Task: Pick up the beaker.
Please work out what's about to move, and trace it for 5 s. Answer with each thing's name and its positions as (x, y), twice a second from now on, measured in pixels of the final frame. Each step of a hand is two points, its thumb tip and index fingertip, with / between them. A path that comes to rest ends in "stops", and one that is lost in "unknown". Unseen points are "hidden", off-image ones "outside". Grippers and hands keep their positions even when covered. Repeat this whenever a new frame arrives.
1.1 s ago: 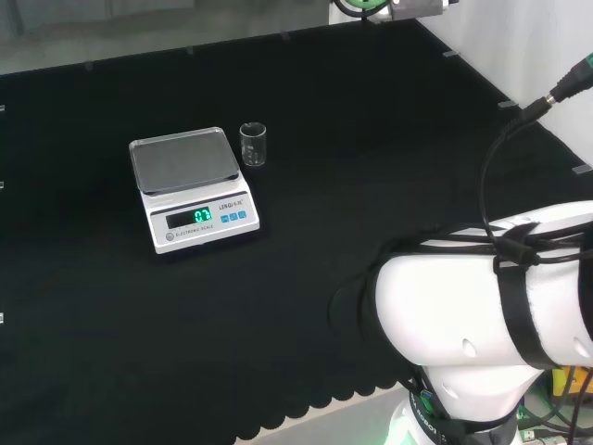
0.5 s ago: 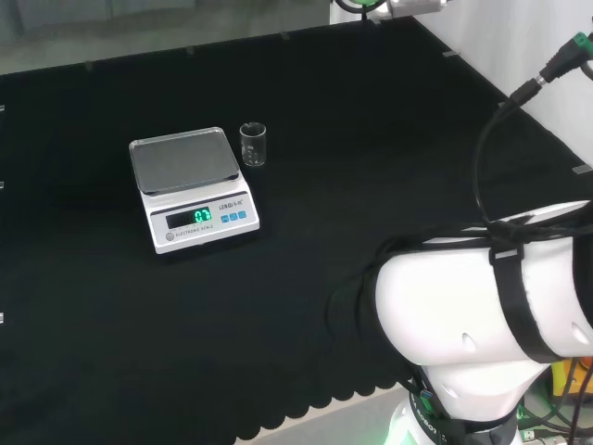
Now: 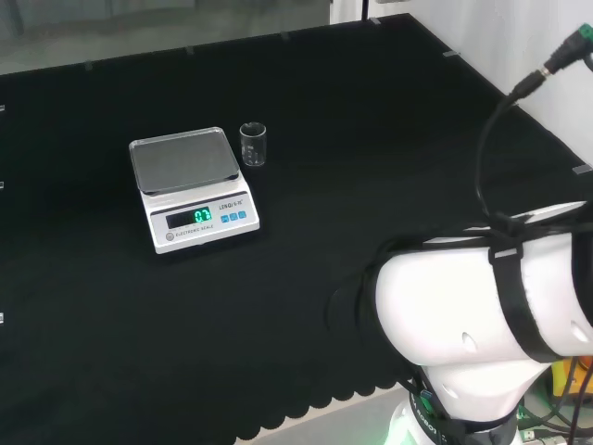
robot hand: outside outside (254, 35)/(306, 20) (249, 54)/(299, 33) (243, 77)/(290, 49) (238, 97)/(281, 63) (236, 105)/(276, 70) (238, 115)/(275, 78) (245, 126)/(279, 89) (247, 135)/(278, 99) (249, 142)/(275, 108)

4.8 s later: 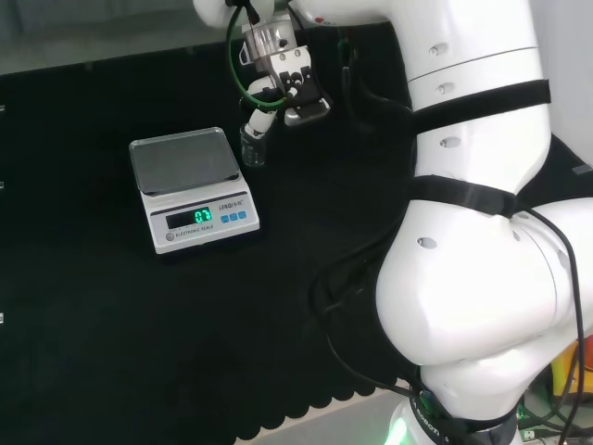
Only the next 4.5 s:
small clear glass beaker: (253, 145) (253, 145) (253, 146) (254, 148) (257, 148) (256, 145) (258, 137) (263, 127) (269, 114) (273, 104)
robot hand: (248, 139)/(276, 105) (250, 145)/(273, 112) (254, 151)/(272, 118) (256, 155)/(268, 126) (254, 157)/(264, 130) (250, 155)/(262, 129) (251, 146)/(263, 121) (255, 135)/(267, 111) (260, 121)/(273, 99) (264, 110)/(278, 90)

